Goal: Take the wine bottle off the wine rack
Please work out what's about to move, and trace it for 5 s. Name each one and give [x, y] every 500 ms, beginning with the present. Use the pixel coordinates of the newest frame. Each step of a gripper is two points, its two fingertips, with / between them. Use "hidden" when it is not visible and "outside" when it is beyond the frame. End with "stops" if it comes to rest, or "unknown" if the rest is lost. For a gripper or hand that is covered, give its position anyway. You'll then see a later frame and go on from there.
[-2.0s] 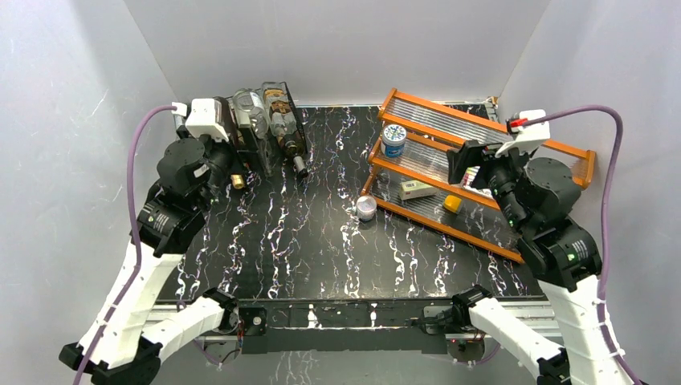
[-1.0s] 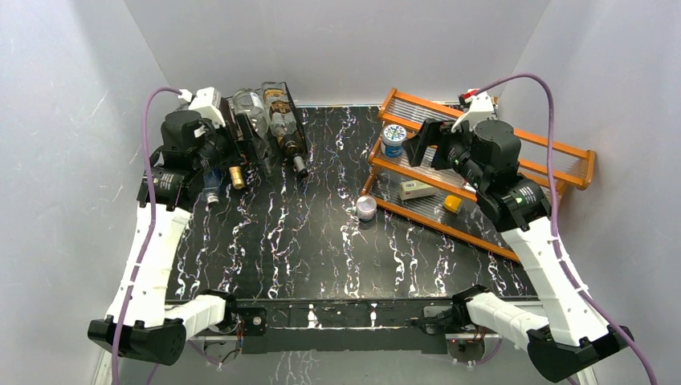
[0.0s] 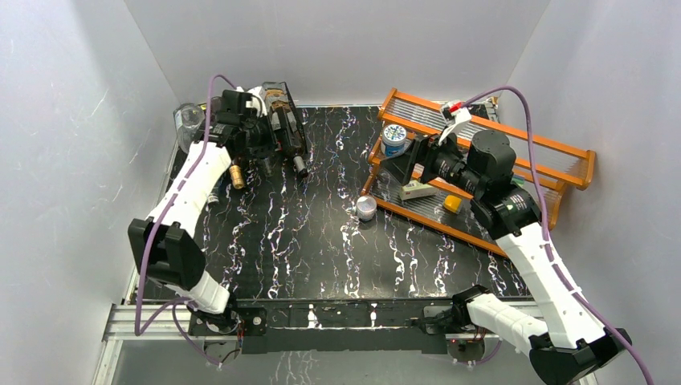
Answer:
clear square liquor bottle: [281, 115] [281, 115] [281, 115] [281, 115] [280, 114] [278, 111] [276, 110] [275, 112] [284, 126] [294, 140] [302, 158]
robot's left gripper: [271, 153]/[299, 145] [276, 148]/[303, 143] [282, 147]/[302, 143] [287, 145]/[299, 142] [284, 146]/[292, 143] [284, 143]/[291, 139] [279, 138]/[285, 133] [275, 135]/[281, 129] [273, 136]/[277, 130] [278, 133]/[281, 127] [277, 163]/[282, 157]
robot's right gripper: [382, 160]/[406, 152] [386, 166]/[411, 156] [388, 167]/[413, 158] [390, 167]/[415, 159] [391, 167]/[417, 159] [391, 168]/[417, 159] [390, 169]/[416, 161] [389, 170]/[415, 162] [387, 172]/[412, 164] [385, 172]/[410, 165] [359, 188]/[381, 177]

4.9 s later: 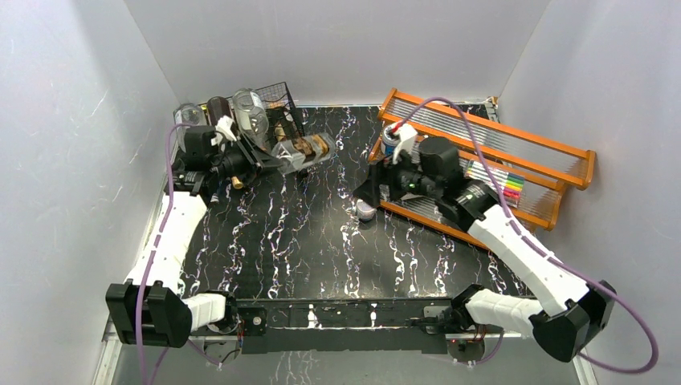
clear square liquor bottle: [302, 152] [302, 184] [301, 212] [299, 214] [300, 216] [309, 219] [323, 223] [340, 216] [358, 216] [374, 215] [388, 211]
robot's left gripper: [277, 168]/[282, 162] [273, 197]/[279, 193] [270, 213]/[277, 211] [270, 215]/[277, 213] [271, 216]/[278, 214] [267, 206]/[286, 200] [258, 194]/[285, 190] [251, 150]/[279, 145] [248, 140]/[277, 136] [245, 151]/[275, 151] [247, 150]/[277, 152]
robot's right gripper: [353, 192]/[376, 179] [315, 218]/[332, 192] [290, 216]/[297, 187] [281, 223]/[286, 194] [279, 226]/[283, 200] [284, 224]/[291, 199] [311, 219]/[327, 200] [332, 205]/[354, 192] [343, 204]/[367, 196] [361, 206]/[386, 201] [376, 202]/[402, 201]

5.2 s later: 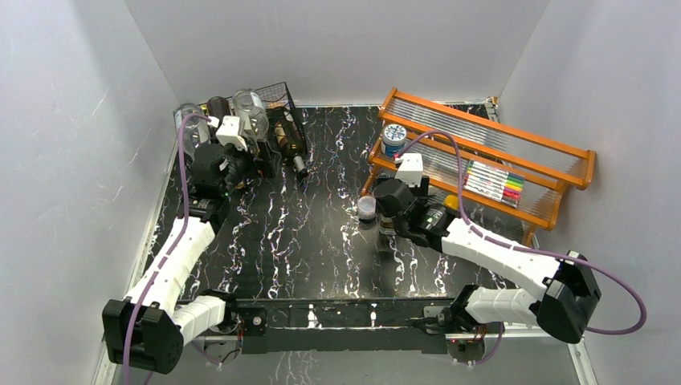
robot's left gripper: [249, 151]/[279, 154] [249, 151]/[280, 155] [251, 152]/[281, 156] [253, 154]/[283, 157] [240, 157]/[272, 153] [222, 167]/[256, 162] [226, 168]/[258, 161] [220, 171]/[251, 164] [228, 180]/[252, 173] [231, 177]/[251, 170] [235, 175]/[244, 172]
robot's right gripper: [385, 195]/[411, 195] [385, 199]/[411, 197] [382, 196]/[414, 193] [391, 187]/[424, 181] [383, 187]/[416, 174] [373, 189]/[404, 173] [380, 192]/[412, 176] [380, 187]/[413, 173] [385, 177]/[420, 169] [387, 173]/[422, 163] [382, 175]/[416, 164]

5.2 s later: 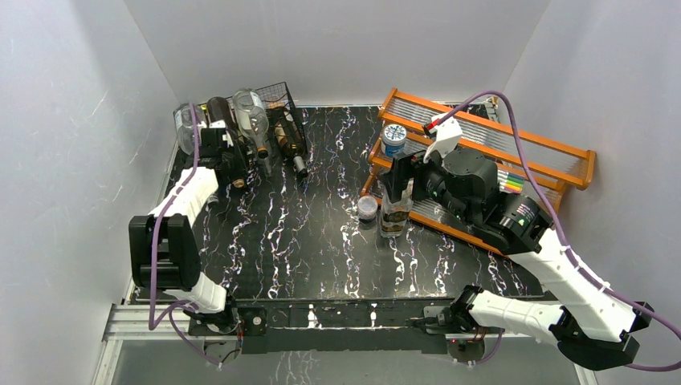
red wine bottle with gold foil: [223, 128] [226, 133] [228, 139] [230, 143] [231, 142] [232, 143] [235, 148] [242, 153] [249, 169] [257, 188] [264, 194]
robot's left gripper: [234, 174]/[243, 171] [236, 176]/[245, 172] [239, 178]/[247, 173] [241, 174]/[248, 166] [240, 165]/[246, 156] [240, 162]/[245, 153] [242, 170]/[247, 160] [250, 174]/[254, 163] [265, 193]/[268, 181] [266, 199]/[269, 187] [268, 200]/[271, 188]
robot's right gripper: [382, 175]/[416, 164] [381, 176]/[415, 165] [379, 177]/[412, 166] [374, 179]/[407, 167] [373, 180]/[405, 168] [364, 180]/[395, 164] [327, 188]/[350, 163] [285, 198]/[301, 170] [270, 217]/[281, 185] [260, 208]/[272, 177] [248, 198]/[260, 169]

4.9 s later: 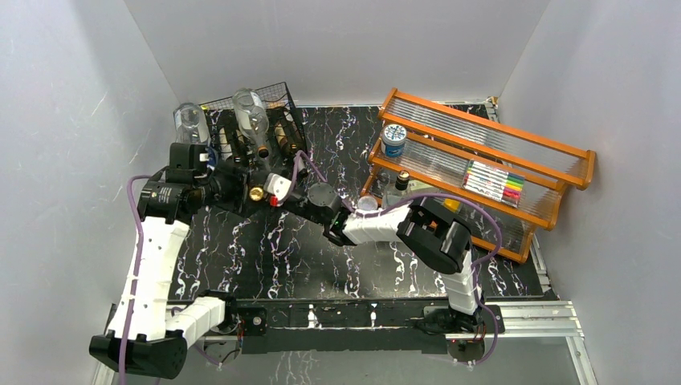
red wine bottle with gold foil: [263, 194] [280, 199] [299, 205] [308, 208] [312, 210] [312, 210] [314, 209] [322, 203] [333, 177] [344, 150] [351, 139]
robot's left gripper: [268, 200]/[272, 182] [265, 188]/[275, 155] [263, 156]/[282, 147] [285, 154]/[306, 163] [289, 158]/[311, 168] [302, 169]/[320, 179] [317, 174]/[325, 179] [322, 155]/[331, 159] [331, 117]/[340, 120] [346, 98]/[355, 100] [353, 101]/[361, 104]
robot's right gripper: [250, 195]/[260, 172] [265, 203]/[278, 182] [284, 204]/[302, 187] [289, 206]/[307, 191] [295, 199]/[319, 179] [328, 196]/[354, 173] [360, 175]/[392, 153] [373, 173]/[406, 151] [389, 172]/[423, 152] stops

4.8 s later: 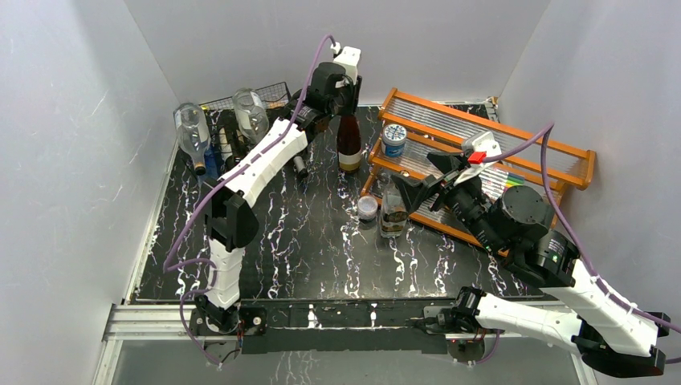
dark wine bottle with silver neck: [287, 139] [287, 139] [287, 139] [287, 139] [287, 139] [287, 139] [287, 139] [287, 139] [288, 141] [291, 146] [297, 175]
robot's left gripper: [348, 98]/[357, 101] [352, 95]/[369, 102] [324, 89]/[357, 101] [246, 174]/[282, 174] [224, 165]/[257, 154] [213, 143]/[244, 130] [220, 144]/[250, 132] [218, 145]/[249, 135] [214, 144]/[246, 135] [213, 144]/[245, 135] [216, 152]/[247, 143]
robot's right gripper: [391, 173]/[426, 153] [390, 173]/[425, 153] [387, 173]/[422, 154] [336, 186]/[366, 165] [303, 202]/[330, 185] [289, 186]/[315, 173] [294, 174]/[316, 164] [294, 166]/[308, 160] [297, 164]/[305, 161] [300, 173]/[309, 169] [305, 189]/[315, 184]

